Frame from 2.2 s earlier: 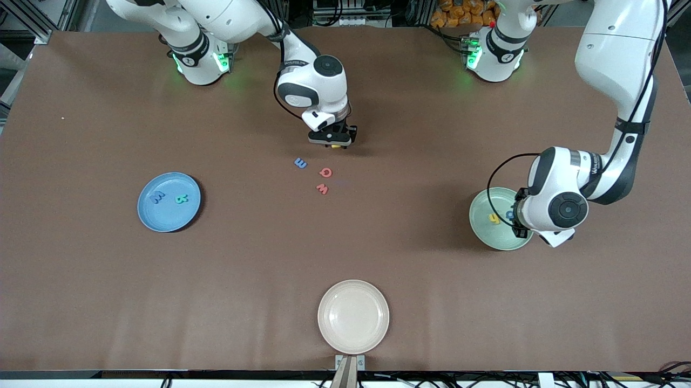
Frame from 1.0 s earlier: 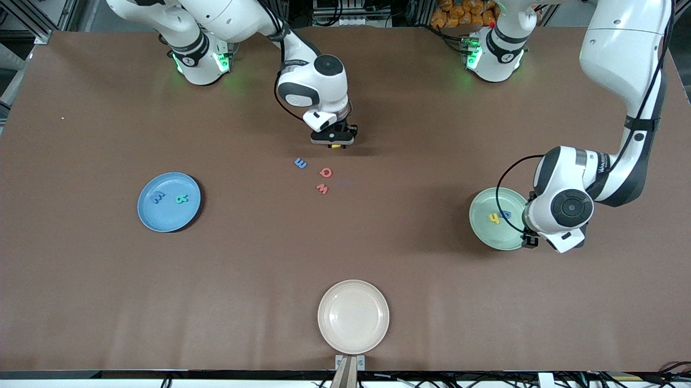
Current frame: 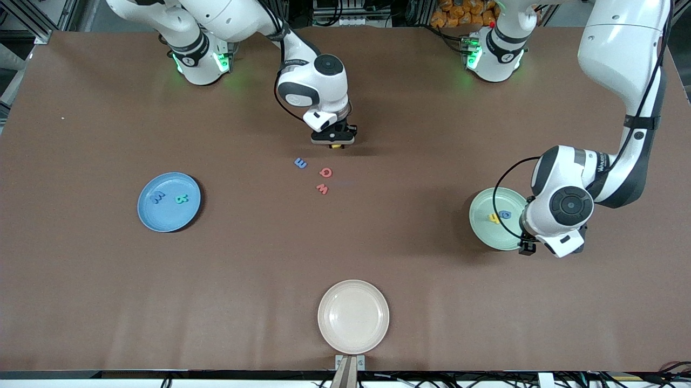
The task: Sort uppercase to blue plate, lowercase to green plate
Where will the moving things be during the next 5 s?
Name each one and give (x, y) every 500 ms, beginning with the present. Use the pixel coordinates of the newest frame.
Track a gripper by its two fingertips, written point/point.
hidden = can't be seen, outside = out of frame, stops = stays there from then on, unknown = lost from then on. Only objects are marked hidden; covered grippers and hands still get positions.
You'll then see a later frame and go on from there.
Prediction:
yellow letter H: (336, 145) (336, 145) (336, 145) (336, 147) (335, 149) (333, 152) hidden hidden hidden hidden (221, 194)
robot's left gripper: (522, 244)/(526, 214) (517, 245)/(521, 214) (513, 245)/(518, 215) (510, 245)/(515, 215) (505, 245)/(511, 215) (499, 244)/(505, 214) (497, 243)/(504, 214) (492, 243)/(500, 213) (477, 243)/(486, 214) (444, 235)/(457, 208) (437, 244)/(454, 218)
robot's right gripper: (331, 147)/(342, 147) (332, 147)/(342, 147) (332, 147)/(342, 147) (332, 147)/(342, 147) (329, 152)/(339, 152) (329, 154)/(338, 154) (327, 156)/(337, 155) (319, 160)/(329, 159) (300, 163)/(310, 161) (264, 178)/(274, 174) (219, 196)/(228, 190)

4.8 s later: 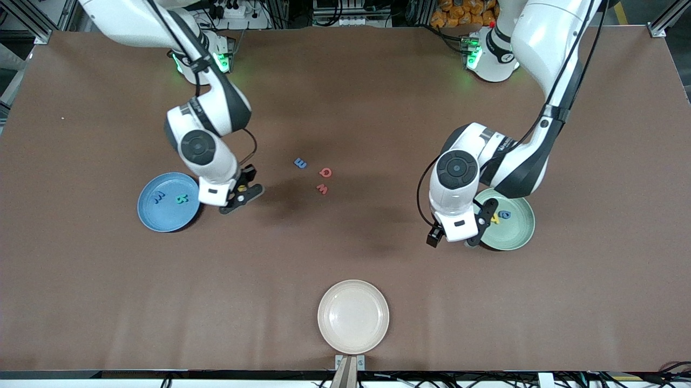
yellow letter H: (234, 194) (199, 193) (171, 190) (170, 190) (170, 191) hidden hidden (170, 191) stops
robot's left gripper: (436, 239)/(451, 212) (440, 247)/(462, 224) (500, 254)/(524, 229) (505, 218)/(532, 193) (484, 187)/(515, 168) (454, 188)/(482, 167) (406, 178)/(435, 160) (439, 210)/(465, 188) (491, 232)/(517, 210) (494, 239)/(520, 219) (498, 241)/(524, 222)
robot's right gripper: (236, 191)/(245, 186) (187, 196)/(195, 188) (165, 190)/(173, 183) (165, 193)/(175, 184) (161, 196)/(179, 179) (182, 197)/(201, 182) (217, 189)/(238, 177) (247, 184)/(270, 175) (269, 175)/(293, 170) (296, 160)/(319, 158) (312, 165)/(334, 164)

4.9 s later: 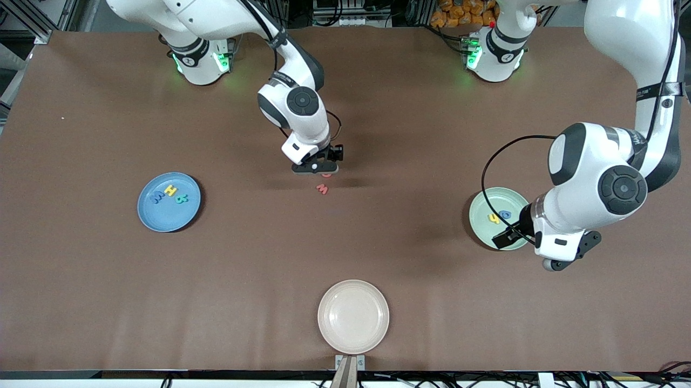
red letter Q: (326, 172) hidden hidden hidden hidden hidden hidden hidden (289, 194) hidden hidden
robot's left gripper: (498, 241)/(524, 221) (501, 243)/(528, 224) (500, 243)/(527, 224) (500, 243)/(527, 224) (499, 243)/(526, 224) (498, 243)/(525, 224) (495, 242)/(522, 224) (496, 244)/(526, 229) (497, 238)/(533, 237) (469, 233)/(503, 229) (430, 225)/(460, 211)
robot's right gripper: (310, 164)/(333, 163) (314, 168)/(334, 167) (313, 174)/(331, 173) (315, 174)/(332, 174) (318, 174)/(333, 174) (319, 174)/(332, 174) (320, 175)/(332, 175) (317, 175)/(329, 175) (290, 186)/(303, 185) (252, 198)/(265, 193) (198, 191)/(209, 183)

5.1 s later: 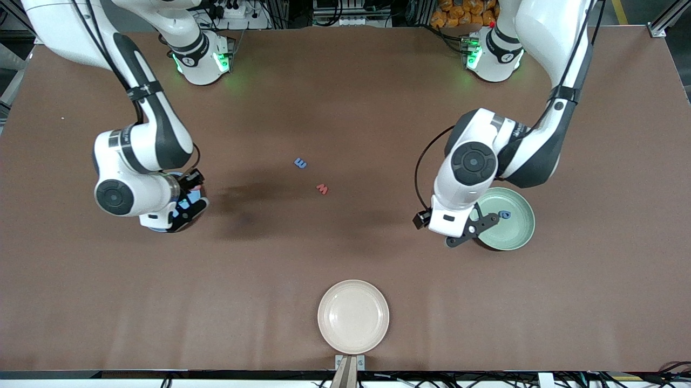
robot's left gripper: (424, 224)/(453, 207) (380, 201)/(405, 182) (338, 174)/(362, 156) (312, 174)/(335, 157) (301, 171)/(323, 155) (302, 165)/(324, 150) (299, 169)/(320, 154) (296, 168)/(317, 155) (294, 166)/(316, 153) (299, 168)/(321, 155) (300, 168)/(322, 154)
robot's right gripper: (188, 189)/(199, 181) (178, 182)/(188, 174) (171, 188)/(181, 180) (166, 191)/(183, 178) (157, 191)/(181, 178) (120, 186)/(154, 174) (60, 158)/(105, 147) (53, 155)/(99, 144) (46, 156)/(93, 146) (27, 153)/(78, 145) outside/(55, 139)

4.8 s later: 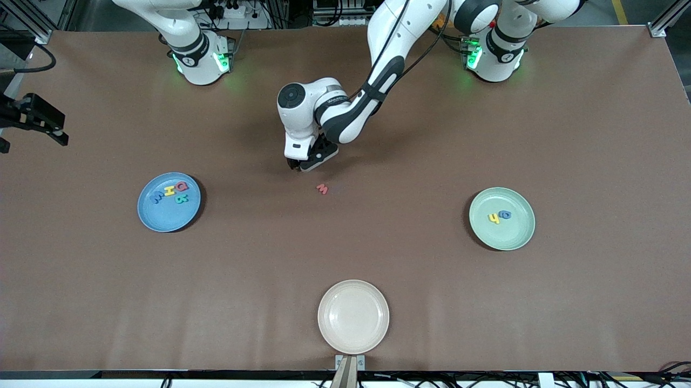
robot's left gripper: (301, 167)/(322, 154) (298, 166)/(320, 152) (295, 160)/(317, 147) (299, 166)/(321, 153) (298, 164)/(320, 152) (302, 162)/(313, 156) (304, 161)/(311, 157) (318, 175)/(325, 170) (345, 190)/(351, 185) (380, 215)/(386, 208) (420, 218)/(426, 211)
robot's right gripper: (10, 149)/(64, 142) outside/(47, 133) (13, 129)/(62, 126) (22, 133)/(66, 131) (19, 137)/(67, 136) (17, 135)/(65, 134) stops

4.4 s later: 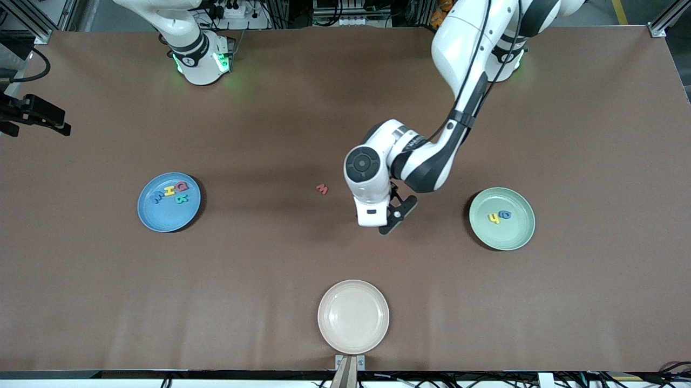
robot's left gripper: (377, 213)/(383, 207) (414, 217)/(420, 211) (466, 220)/(472, 214) (498, 220)/(505, 213) (480, 223)/(502, 205) (423, 211)/(445, 191) (377, 202)/(400, 182) (338, 199)/(360, 181) (320, 190)/(342, 175) (315, 193)/(337, 178) (314, 193)/(336, 178)

